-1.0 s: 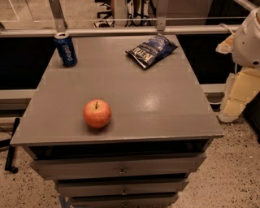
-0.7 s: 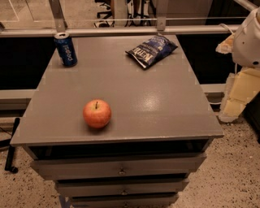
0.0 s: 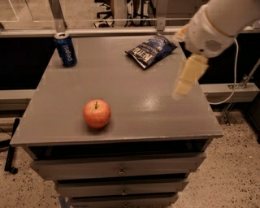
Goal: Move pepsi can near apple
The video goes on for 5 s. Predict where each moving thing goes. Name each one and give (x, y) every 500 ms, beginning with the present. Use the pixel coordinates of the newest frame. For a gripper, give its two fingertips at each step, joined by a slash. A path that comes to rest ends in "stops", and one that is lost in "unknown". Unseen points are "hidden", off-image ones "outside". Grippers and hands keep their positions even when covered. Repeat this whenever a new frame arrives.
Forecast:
blue pepsi can: (66, 50) (66, 50) (66, 50) (66, 50) (66, 50) (66, 50) (66, 50) (67, 49) (69, 47) (87, 47) (123, 52)
robot gripper: (176, 97)/(175, 38) (152, 88)/(152, 34) (133, 81)/(136, 30) (108, 72)/(116, 26) (85, 63)/(101, 25) (68, 57)/(86, 28) (60, 58)/(73, 36) (56, 57)/(64, 42) (60, 52)/(65, 42) (78, 52)/(83, 41) (114, 57)/(118, 45)

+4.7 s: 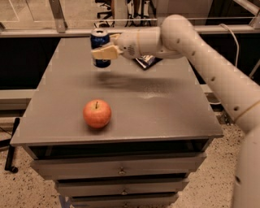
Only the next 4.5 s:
blue pepsi can: (101, 48) (134, 53) (149, 63) (153, 72) (144, 78) (133, 87) (124, 92) (117, 98) (115, 101) (116, 102)
red apple: (97, 114) (97, 114) (97, 114) (97, 114) (97, 114) (97, 114) (96, 114) (92, 115) stops
robot gripper: (92, 53)/(96, 42) (124, 60)/(128, 46) (139, 71)/(143, 55) (143, 81)/(146, 64) (135, 87)/(138, 70) (124, 96)/(127, 78) (115, 102)/(119, 83) (108, 108)/(112, 88) (114, 121)/(113, 84) (127, 127)/(120, 75)

